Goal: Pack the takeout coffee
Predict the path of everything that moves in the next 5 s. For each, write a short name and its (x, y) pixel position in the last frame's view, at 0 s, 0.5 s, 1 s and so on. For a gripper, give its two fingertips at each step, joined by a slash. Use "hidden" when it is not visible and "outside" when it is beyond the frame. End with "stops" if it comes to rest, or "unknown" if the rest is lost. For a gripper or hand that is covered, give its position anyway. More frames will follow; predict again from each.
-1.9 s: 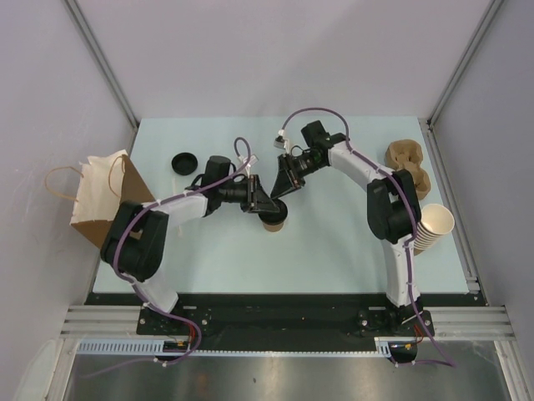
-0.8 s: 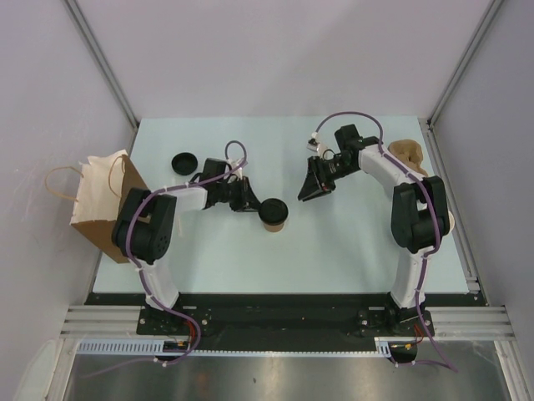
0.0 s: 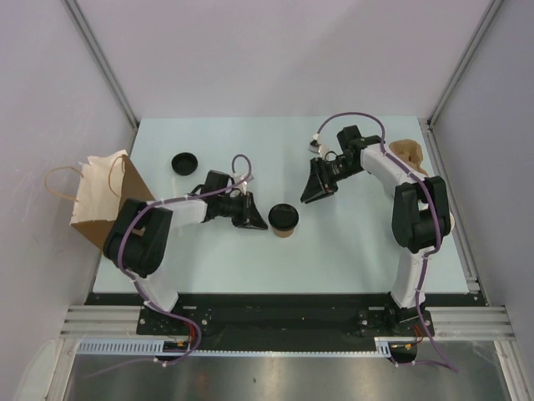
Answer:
robot's left gripper: (265, 227)/(267, 226) (282, 210)/(282, 210) (284, 219)/(284, 219) (284, 219)/(284, 219) (284, 221)/(284, 221) (283, 220)/(283, 220) (287, 216)/(288, 216) (289, 209)/(289, 209) (280, 201)/(281, 201) (276, 199)/(279, 202) (272, 211)/(275, 214)
robot's right gripper: (302, 200)/(305, 201) (286, 209)/(287, 209) (285, 216)/(285, 217) (286, 218)/(286, 218) (288, 219)/(288, 219) (289, 219)/(289, 219) (287, 212)/(287, 212) (286, 204)/(286, 204) (286, 213)/(286, 213) stops

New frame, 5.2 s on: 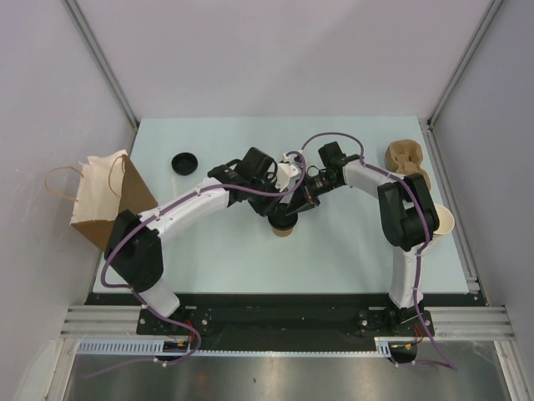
paper coffee cup with black lid: (283, 220) (283, 220) (283, 220) (283, 220) (283, 220) (283, 220) (283, 220) (283, 220) (272, 211) (244, 185) (219, 157)
robot's left gripper: (272, 209)/(275, 213) (276, 216)/(278, 220) (279, 204)/(282, 208) (263, 178)/(281, 195) (275, 191)/(292, 211) (276, 199)/(293, 219) (279, 204)/(293, 222) (280, 206)/(292, 221) (273, 203)/(286, 218) (226, 149)/(243, 159) (213, 146)/(229, 153)
robot's right gripper: (286, 214)/(286, 214) (286, 214)/(286, 214) (285, 215)/(286, 215) (282, 196)/(286, 198) (304, 176)/(316, 182) (310, 175)/(322, 180) stops

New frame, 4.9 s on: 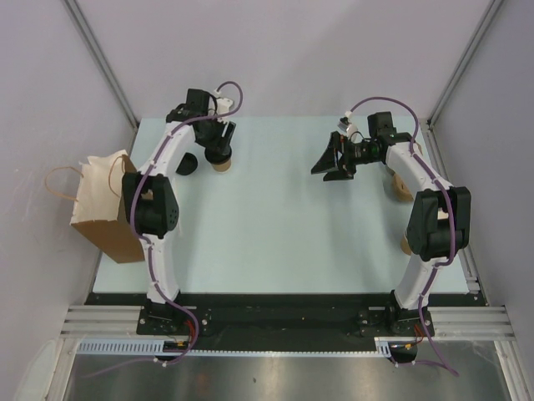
brown paper bag: (113, 208) (113, 208) (113, 208) (113, 208) (113, 208) (113, 208) (114, 201) (172, 128) (247, 168) (262, 180) (272, 191)
robot's left gripper: (212, 145)/(228, 152) (214, 149)/(230, 156) (210, 135)/(232, 144) (175, 99)/(206, 112) (97, 155)/(136, 157) (105, 191)/(134, 191) (117, 186)/(117, 186) (161, 119)/(161, 119) (249, 158)/(249, 158) (274, 173)/(274, 173) (277, 167)/(304, 175)
robot's right gripper: (312, 172)/(323, 179) (312, 172)/(323, 179) (315, 172)/(327, 179) (347, 158)/(362, 160) (356, 174)/(374, 173) (356, 177)/(375, 176) (357, 176)/(375, 175) (359, 174)/(377, 174) (362, 172)/(380, 174) stops

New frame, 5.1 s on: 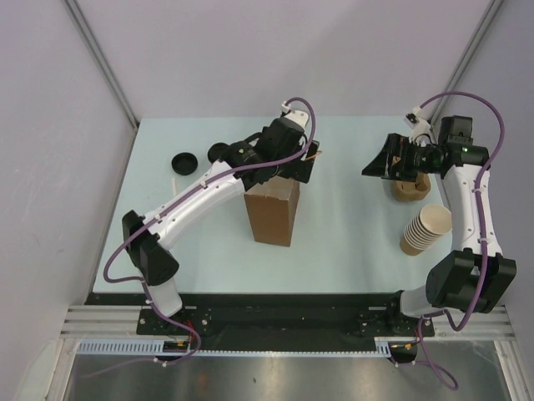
brown paper bag: (274, 193) (311, 211) (300, 206) (265, 183) (250, 179) (250, 187) stops
robot's left gripper: (278, 161)/(307, 170) (289, 159)/(317, 175) (301, 171)/(301, 171) (282, 150)/(282, 150) (274, 174)/(274, 174) (269, 161)/(269, 161) (261, 168)/(276, 176) (260, 178)/(279, 189) (253, 181)/(278, 195) (249, 184)/(274, 198) (249, 185)/(272, 204)

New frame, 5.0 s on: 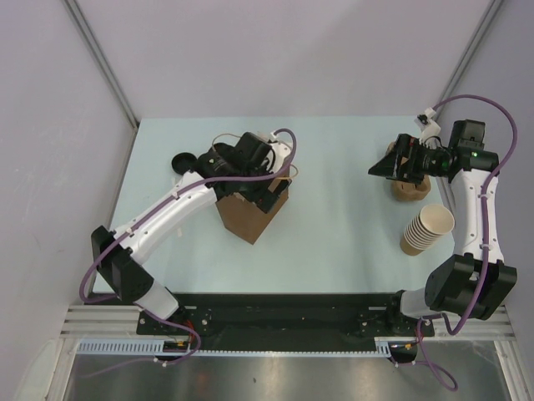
robot's left gripper: (249, 185)/(273, 204) (244, 181)/(269, 200) (245, 179)/(268, 200) (245, 168)/(269, 191) (240, 114)/(270, 142) (211, 116)/(239, 133) (222, 134)/(246, 150) (227, 135)/(249, 149) stops
robot's right gripper: (370, 171)/(387, 175) (371, 170)/(388, 175) (372, 170)/(388, 175) (373, 170)/(389, 175) (386, 152)/(406, 154) (429, 139)/(445, 141) (420, 155)/(427, 156) (415, 156)/(422, 156) (422, 156)/(428, 156) (420, 157)/(422, 157) (421, 155)/(421, 155)

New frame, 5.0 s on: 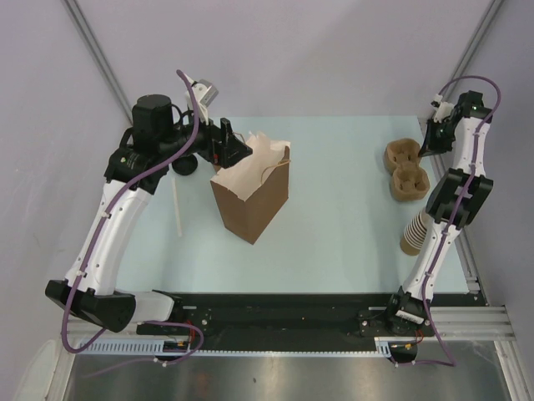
brown pulp cup carrier: (407, 167) (409, 163) (409, 159) (409, 154) (396, 135) (386, 117) (398, 111) (412, 150) (413, 162) (409, 164) (408, 167)
brown pulp cup carrier: (407, 169) (409, 165) (409, 161) (409, 156) (383, 168) (360, 178) stops
robot's left gripper: (229, 136)/(251, 149) (231, 137)/(253, 149) (233, 138)/(254, 150) (233, 138)/(254, 150) (230, 117)/(252, 134) (267, 97)/(284, 119) (277, 113)/(293, 132) (271, 129)/(288, 147) (272, 137)/(288, 154) (272, 139)/(288, 156) (269, 142)/(286, 158)
robot's right gripper: (421, 155)/(421, 155) (422, 149)/(422, 149) (422, 145)/(422, 145) (422, 138)/(422, 138) (420, 120)/(420, 120) (401, 104)/(401, 104) (424, 89)/(424, 89) (427, 139)/(427, 139) (428, 148)/(428, 148) (421, 147)/(429, 151) (405, 136)/(418, 137)

